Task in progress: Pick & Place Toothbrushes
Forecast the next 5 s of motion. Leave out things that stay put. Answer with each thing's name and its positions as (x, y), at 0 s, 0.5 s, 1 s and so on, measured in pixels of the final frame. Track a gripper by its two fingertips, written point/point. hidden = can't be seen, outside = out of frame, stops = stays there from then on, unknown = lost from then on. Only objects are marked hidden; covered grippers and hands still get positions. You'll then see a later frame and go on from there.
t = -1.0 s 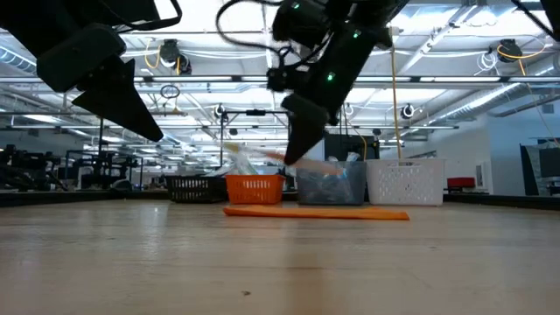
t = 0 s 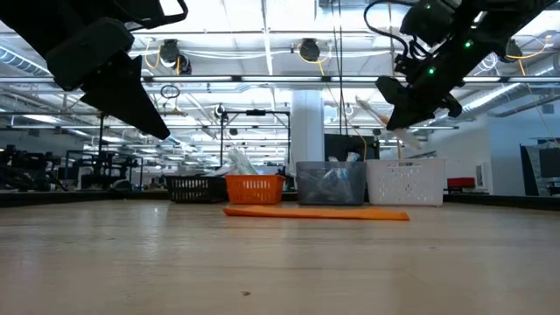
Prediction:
robot's left gripper: (162, 132)/(166, 136) (162, 132)/(167, 136) (163, 132)/(167, 135) (165, 132)/(170, 135) (170, 130)/(175, 134) (165, 72)/(173, 71) (176, 90)/(180, 86) (165, 111)/(167, 104) (149, 131)/(146, 125) (150, 128)/(147, 123) (151, 127)/(148, 121)
robot's right gripper: (390, 128)/(391, 128) (403, 139)/(405, 139) (410, 157)/(411, 157) (405, 166)/(412, 166) (376, 147)/(387, 151) (363, 92)/(368, 98) (377, 72)/(380, 75) (404, 74)/(404, 78) (420, 82)/(418, 86) (435, 109)/(432, 111) (437, 112)/(433, 114)

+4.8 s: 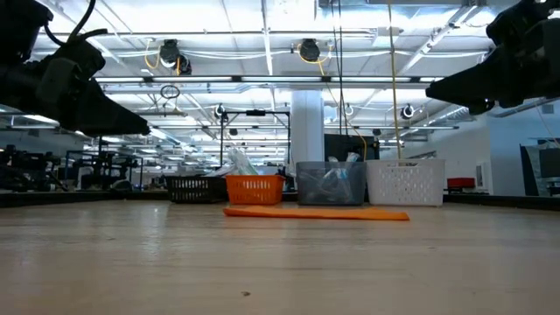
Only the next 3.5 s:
robot's right gripper: (436, 111)/(432, 113) (429, 83)/(427, 88) (437, 47)/(437, 54) stops

